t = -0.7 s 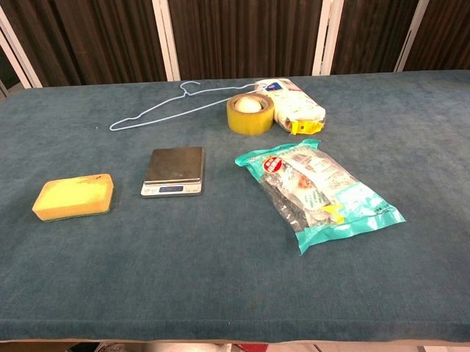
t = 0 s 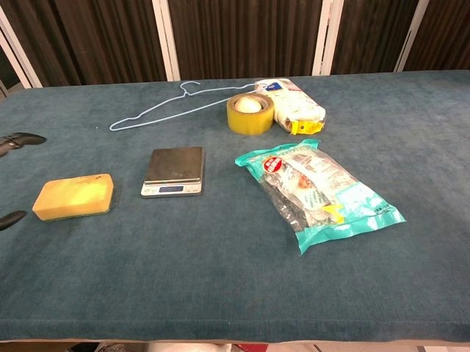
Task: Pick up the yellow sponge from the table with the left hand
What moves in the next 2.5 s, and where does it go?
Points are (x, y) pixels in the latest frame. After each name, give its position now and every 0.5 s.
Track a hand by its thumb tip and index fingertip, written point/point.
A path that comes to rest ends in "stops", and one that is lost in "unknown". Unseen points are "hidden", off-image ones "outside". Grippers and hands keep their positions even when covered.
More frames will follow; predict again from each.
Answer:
yellow sponge: (74, 197) (73, 198) (77, 194) (122, 157) (169, 152) (171, 150)
left robot hand: (26, 213)/(46, 139) (92, 220)/(105, 162) (101, 202)/(108, 165) (145, 161)/(147, 128) (189, 155)/(189, 121) (191, 155)/(190, 102)

